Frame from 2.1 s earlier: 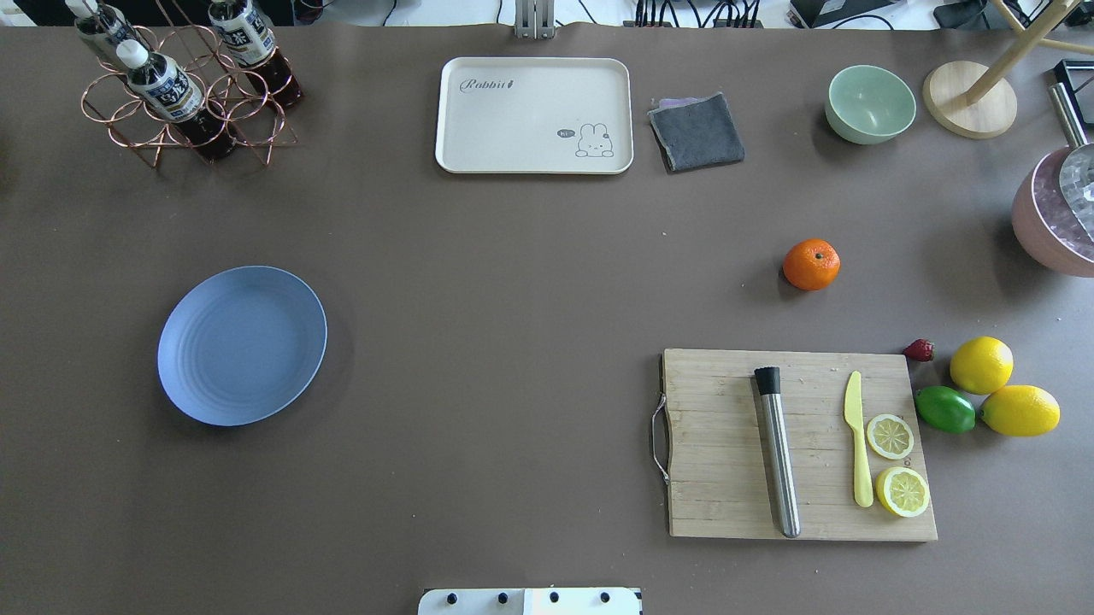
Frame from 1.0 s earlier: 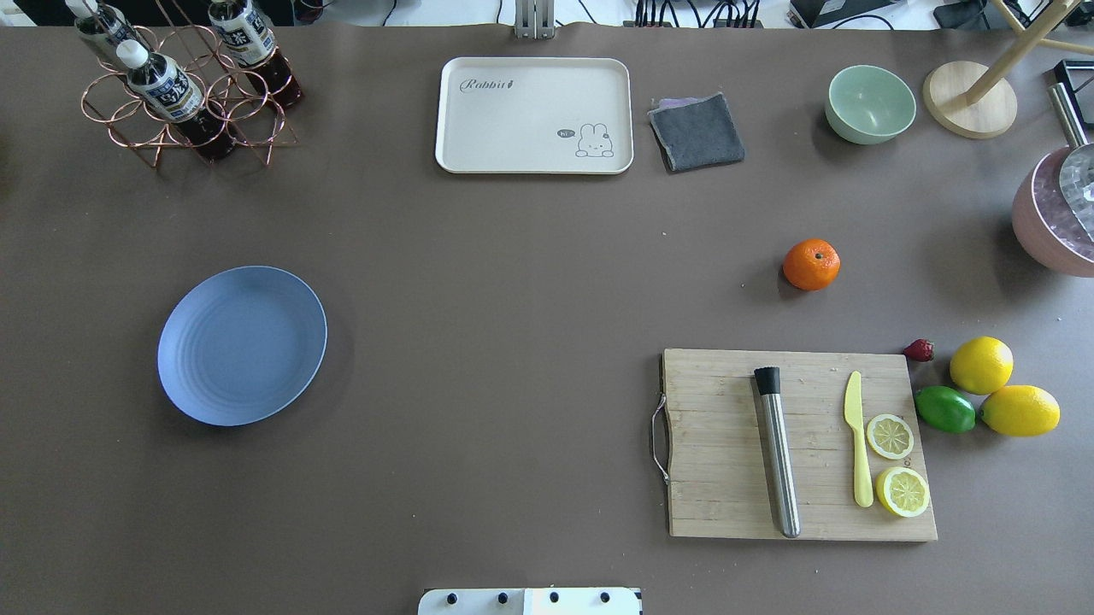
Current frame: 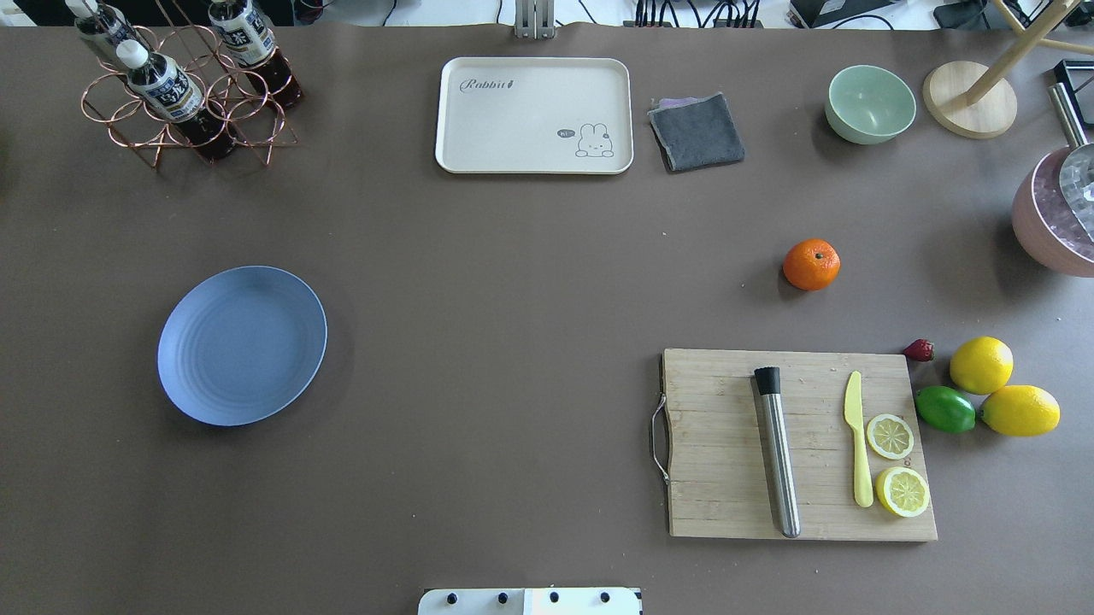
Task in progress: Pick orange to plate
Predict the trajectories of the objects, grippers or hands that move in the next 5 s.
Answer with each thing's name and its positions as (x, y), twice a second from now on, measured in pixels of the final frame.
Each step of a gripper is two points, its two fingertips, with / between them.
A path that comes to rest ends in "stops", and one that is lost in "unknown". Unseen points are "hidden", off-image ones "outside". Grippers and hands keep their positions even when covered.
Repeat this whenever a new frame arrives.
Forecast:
blue plate: (243, 345) (243, 345) (243, 345) (243, 345) (243, 345) (243, 345) (248, 344) (280, 327) (387, 265) (494, 266) (513, 282)
robot's left gripper: outside outside outside outside/(37, 263) (119, 318)/(168, 313) (155, 338)/(197, 337) (185, 336)/(200, 336) (205, 321)/(209, 321) (320, 265)/(323, 264) (431, 270)/(433, 269) (435, 286)/(456, 280)
robot's right gripper: outside outside outside (994, 205)/(1062, 194) (904, 226)/(972, 222) (898, 229)/(966, 225) stops

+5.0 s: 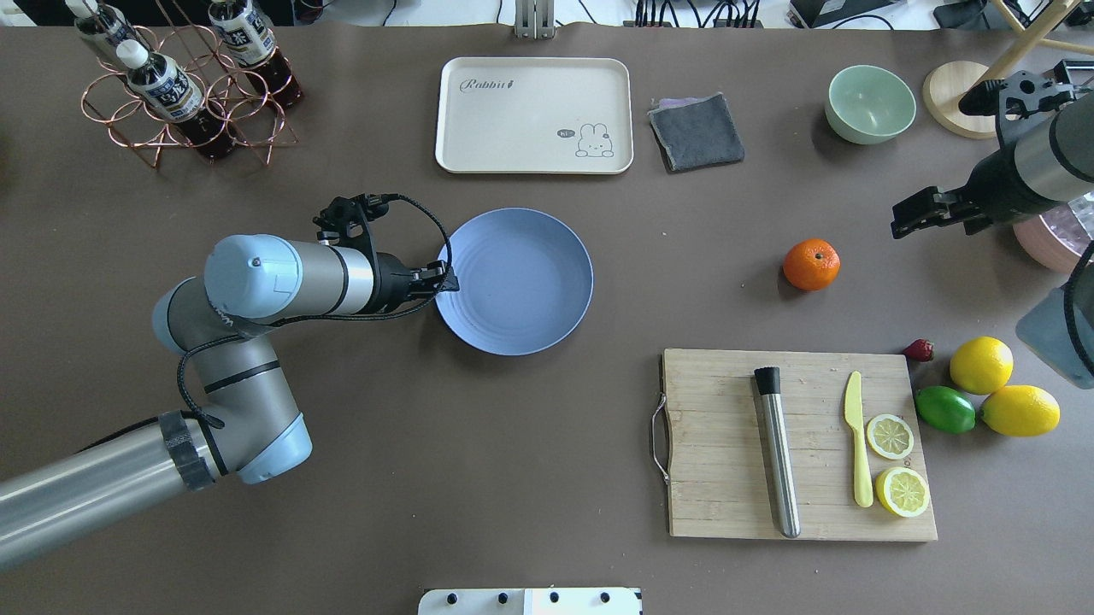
orange: (812, 265) (812, 265) (812, 265) (812, 265) (812, 265) (812, 265) (810, 265) (787, 265) (683, 257) (579, 248) (506, 284)
robot's left gripper: (437, 287)/(456, 281) (312, 234)/(362, 221) (17, 190)/(72, 196) outside outside outside outside outside outside outside outside
robot's right gripper: (895, 231)/(962, 227) (872, 219)/(938, 215) (844, 211)/(908, 206) (831, 209)/(894, 204) (797, 225)/(859, 221) (782, 250)/(841, 246) (782, 262)/(840, 258) (775, 264)/(823, 262) (704, 235)/(755, 239) (556, 236)/(607, 249) (485, 275)/(534, 287)

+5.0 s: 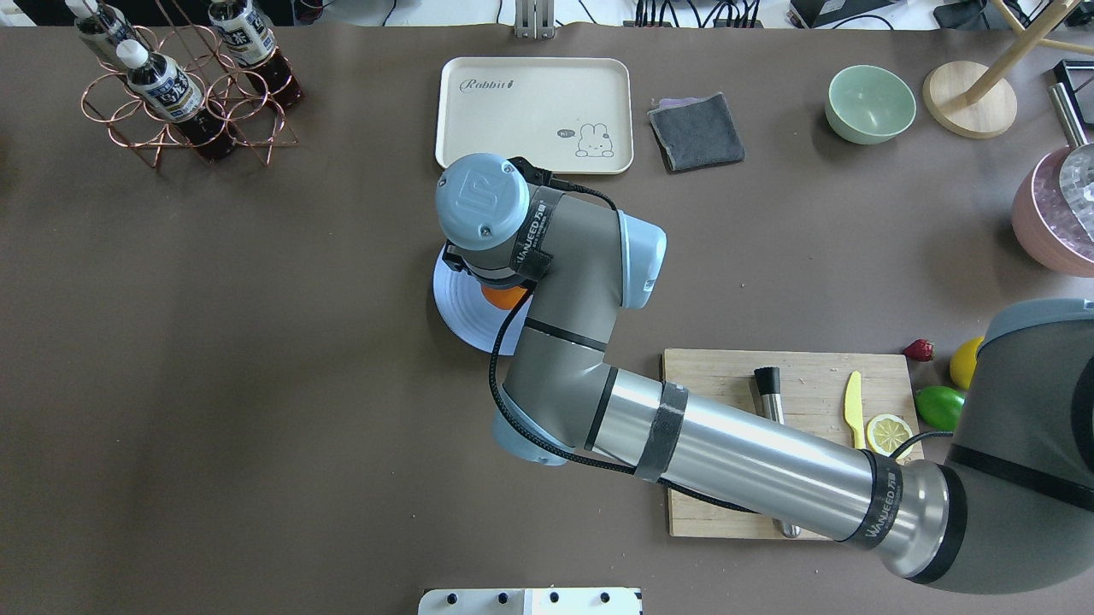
robot's right gripper: (486, 273)/(535, 285) (486, 281)/(534, 292) (494, 276)/(542, 285) (495, 248)/(555, 261) (564, 167)/(631, 177) (806, 129)/(880, 121) (1039, 166)/outside outside outside stops

